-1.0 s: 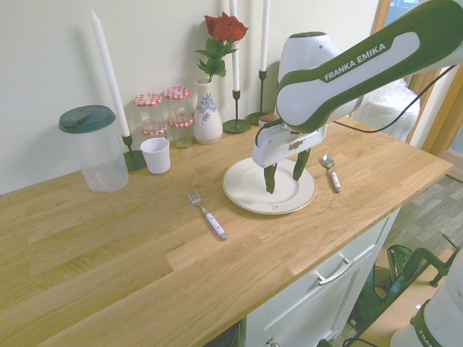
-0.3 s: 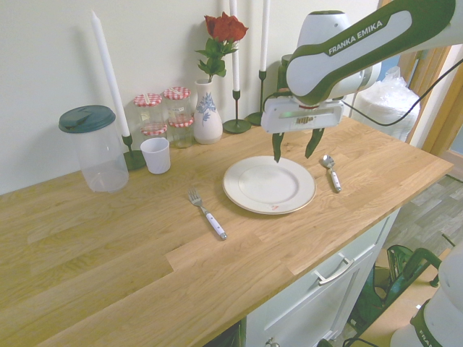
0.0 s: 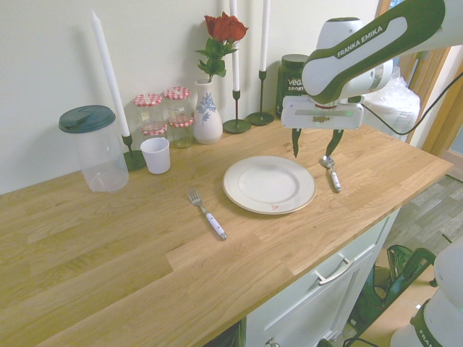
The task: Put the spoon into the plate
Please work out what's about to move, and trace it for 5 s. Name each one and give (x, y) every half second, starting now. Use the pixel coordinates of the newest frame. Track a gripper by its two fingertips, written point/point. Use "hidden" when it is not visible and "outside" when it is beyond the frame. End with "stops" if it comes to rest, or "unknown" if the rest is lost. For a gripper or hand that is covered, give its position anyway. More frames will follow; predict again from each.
white-handled spoon: (331, 172) (331, 172) (331, 172) (332, 172) (332, 173) (331, 168) (314, 153) (279, 155) (269, 163) (260, 172) (257, 178)
gripper: (327, 155)/(299, 154) (345, 174)/(317, 171) (347, 181)/(318, 178) (341, 180)/(325, 179) (338, 179)/(330, 179) (336, 176)/(335, 175) (317, 155)/(316, 155) (281, 161)/(280, 162) (258, 171)/(257, 172) (261, 175)/(259, 175) (264, 180)/(263, 181)

